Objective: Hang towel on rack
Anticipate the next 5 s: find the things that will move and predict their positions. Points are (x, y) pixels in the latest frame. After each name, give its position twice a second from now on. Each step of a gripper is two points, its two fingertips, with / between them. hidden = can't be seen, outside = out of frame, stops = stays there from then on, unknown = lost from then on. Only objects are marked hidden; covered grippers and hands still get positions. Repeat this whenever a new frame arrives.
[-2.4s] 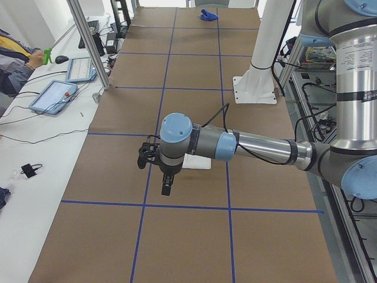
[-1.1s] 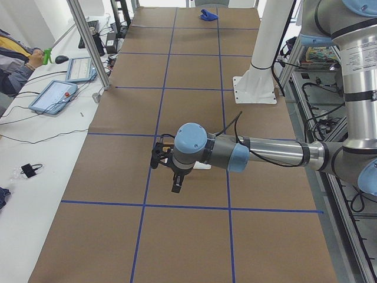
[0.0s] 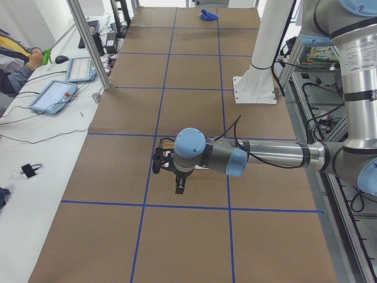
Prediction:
blue towel: (208, 16) (208, 16) (208, 16) (208, 16) (208, 16) (208, 16) (207, 16) (201, 14) (194, 13) (186, 12) (178, 11)
robot's left gripper: (178, 189)/(181, 167) (179, 189)/(181, 168) (178, 188)/(181, 167) (177, 187)/(180, 166) (175, 183)/(178, 162) (174, 182)/(177, 161) (174, 182)/(177, 160) (174, 182)/(177, 161) (172, 178)/(175, 157) (162, 157)/(161, 137) (152, 118)/(148, 101)
robot's right gripper: (199, 6)/(194, 3) (201, 10)/(195, 7) (202, 12)/(197, 9) (202, 11)/(201, 8) (202, 13)/(203, 9) (203, 14)/(205, 11) (204, 14)/(205, 13) (199, 11)/(199, 11) outside outside outside

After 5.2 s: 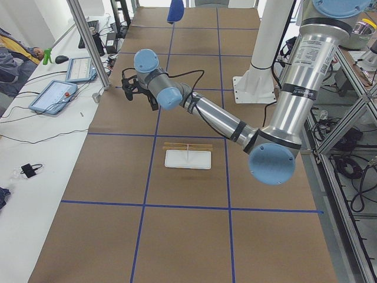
blue towel: (176, 11) (171, 19) (165, 27) (164, 33) (164, 39) (167, 37) (169, 37) (170, 37) (171, 37) (171, 38) (171, 60)
robot's left gripper: (154, 108)/(149, 91) (165, 83)/(155, 70) (177, 69)/(163, 61) (185, 57)/(171, 50) (183, 55)/(169, 49) (177, 57)/(163, 50) (175, 55)/(161, 49) (180, 53)/(166, 48) (181, 52)/(171, 48) (175, 49)/(174, 49) (167, 58)/(167, 58)
robot's right gripper: outside (168, 2)/(168, 2) (161, 10)/(161, 10) (156, 16)/(156, 16) (158, 21)/(158, 21) (162, 23)/(162, 22) (164, 22)/(164, 22) (165, 22)/(165, 22) (165, 22)/(165, 22) (166, 22)/(166, 22) (170, 25)/(169, 21)

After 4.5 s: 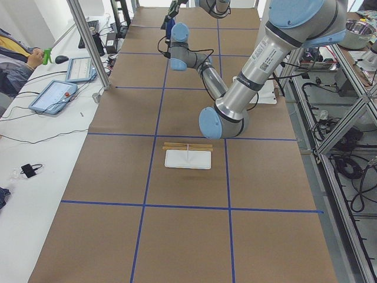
blue towel: (171, 37) (171, 59) (170, 81) (174, 103) (184, 123) (187, 134) (190, 143) (192, 152) (192, 153) (195, 154) (196, 154)
robot's left gripper: (175, 49)/(175, 49) (168, 57)/(168, 57) (162, 71)/(162, 71) (169, 95)/(169, 95) (181, 119)/(181, 118) (187, 144)/(187, 144) (183, 156)/(183, 156) (182, 157)/(182, 156) (181, 165)/(180, 159) (180, 177)/(178, 158) (172, 179)/(171, 159)

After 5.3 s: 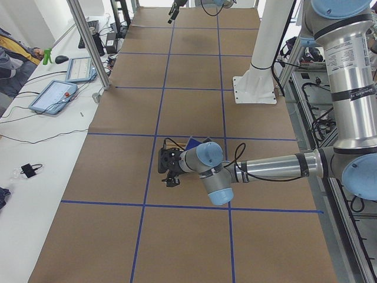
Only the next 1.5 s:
robot's left gripper: (163, 180)/(163, 160) (147, 185)/(151, 166) (142, 192)/(149, 173) (147, 196)/(154, 175)
robot's right gripper: (169, 24)/(170, 16) (171, 17)/(172, 10) (174, 10)/(173, 3) (184, 5)/outside

